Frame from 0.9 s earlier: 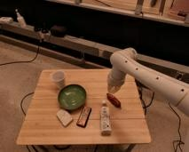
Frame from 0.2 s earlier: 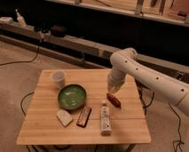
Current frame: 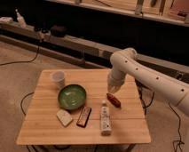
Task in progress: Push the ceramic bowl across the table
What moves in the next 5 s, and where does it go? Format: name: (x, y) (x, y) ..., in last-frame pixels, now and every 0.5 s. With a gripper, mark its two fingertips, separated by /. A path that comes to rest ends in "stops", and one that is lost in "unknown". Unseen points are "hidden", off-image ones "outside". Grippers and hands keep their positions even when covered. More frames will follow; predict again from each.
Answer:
green ceramic bowl: (72, 97) (72, 97) (72, 97) (72, 97) (72, 97) (72, 97) (72, 97) (72, 97) (73, 97) (76, 94) (85, 89)
robot's right gripper: (113, 93)/(111, 93) (113, 93)/(111, 93) (113, 93)/(111, 93) (113, 93)/(111, 93) (109, 89)/(106, 88) (100, 86)/(98, 86) (93, 86)/(91, 87) (82, 86)/(80, 86) (78, 91)/(76, 91) (84, 90)/(82, 91) (95, 89)/(93, 90)

